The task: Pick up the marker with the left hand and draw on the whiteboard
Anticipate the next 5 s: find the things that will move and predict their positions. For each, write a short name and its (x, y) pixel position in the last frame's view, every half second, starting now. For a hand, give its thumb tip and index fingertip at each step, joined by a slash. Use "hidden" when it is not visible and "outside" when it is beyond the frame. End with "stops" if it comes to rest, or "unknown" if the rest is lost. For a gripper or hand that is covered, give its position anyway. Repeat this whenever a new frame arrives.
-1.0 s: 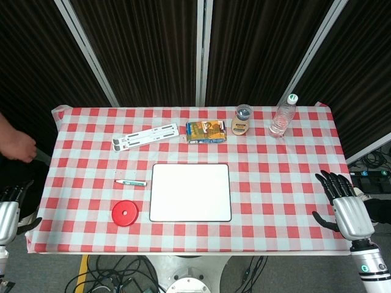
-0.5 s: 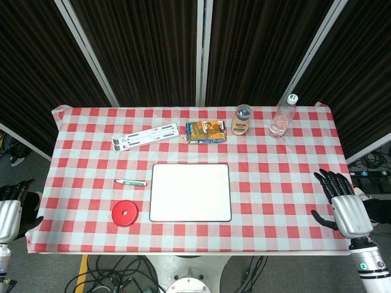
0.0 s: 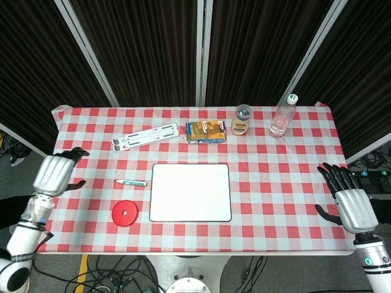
green and white marker: (131, 183) (131, 183) (131, 183) (131, 183) (131, 183) (145, 179) (173, 184) (178, 186) (179, 186) (190, 188) (181, 189)
left robot hand: (85, 181)/(89, 154) (124, 186)/(131, 163) (136, 187)/(143, 171) (136, 186)/(142, 174) (137, 186)/(143, 177) (147, 183)/(153, 167) (176, 187)/(178, 176) (182, 188)/(183, 180) (183, 188)/(184, 180) (194, 191)/(196, 183) (185, 192)/(186, 184)
right robot hand: (316, 206)/(318, 167) (320, 207)/(323, 168) (322, 208)/(326, 170) (324, 209)/(328, 171) (324, 209)/(328, 171) (323, 209)/(328, 171) (319, 209)/(322, 171) (319, 209)/(322, 171) (319, 209)/(322, 171) (323, 210)/(327, 172) (320, 210)/(322, 172)

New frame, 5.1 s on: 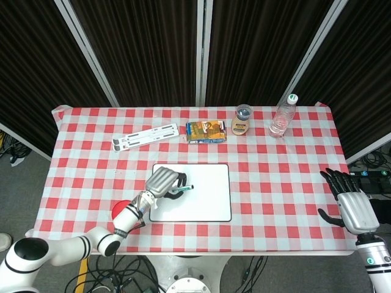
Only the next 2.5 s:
green and white marker: (179, 190) (182, 192) (182, 192) (181, 194) (198, 198) (178, 184)
left robot hand: (183, 192)/(184, 184) (186, 194)/(188, 186) (186, 194)/(188, 186) (184, 197)/(186, 190) (201, 201)/(203, 193) (181, 187)/(183, 180)
right robot hand: (319, 210)/(321, 172) (319, 210)/(321, 172) (319, 209)/(321, 171) (318, 209)/(320, 171) (327, 211)/(330, 173) (323, 210)/(326, 172)

